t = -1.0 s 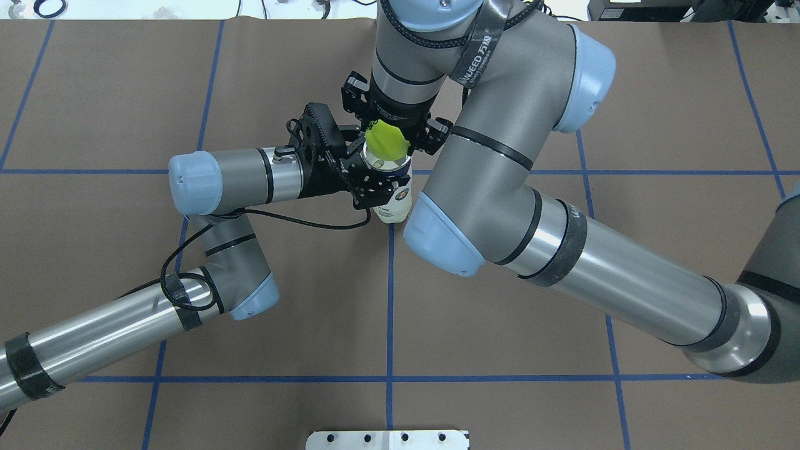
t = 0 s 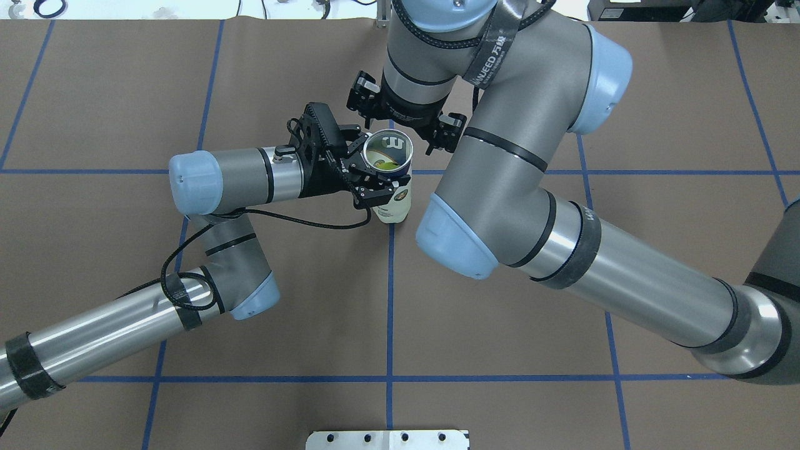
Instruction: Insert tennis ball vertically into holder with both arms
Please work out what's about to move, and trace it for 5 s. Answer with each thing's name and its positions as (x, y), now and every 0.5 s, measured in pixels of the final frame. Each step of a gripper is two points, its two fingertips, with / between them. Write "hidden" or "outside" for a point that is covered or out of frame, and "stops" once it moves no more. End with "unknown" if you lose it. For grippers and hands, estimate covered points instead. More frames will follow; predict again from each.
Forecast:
robot's left gripper: (389, 143)/(408, 178) (389, 143)/(408, 179) (387, 139)/(408, 180) (392, 125)/(415, 169) (387, 90)/(415, 134) (286, 54)/(314, 96) (131, 37)/(159, 68) (17, 51)/(53, 66) outside outside outside
robot's right gripper: (373, 126)/(427, 149) (461, 112)/(517, 119) (580, 74)/(635, 69) (616, 63)/(670, 55) (666, 68)/(713, 58) (765, 83)/outside outside outside outside stops

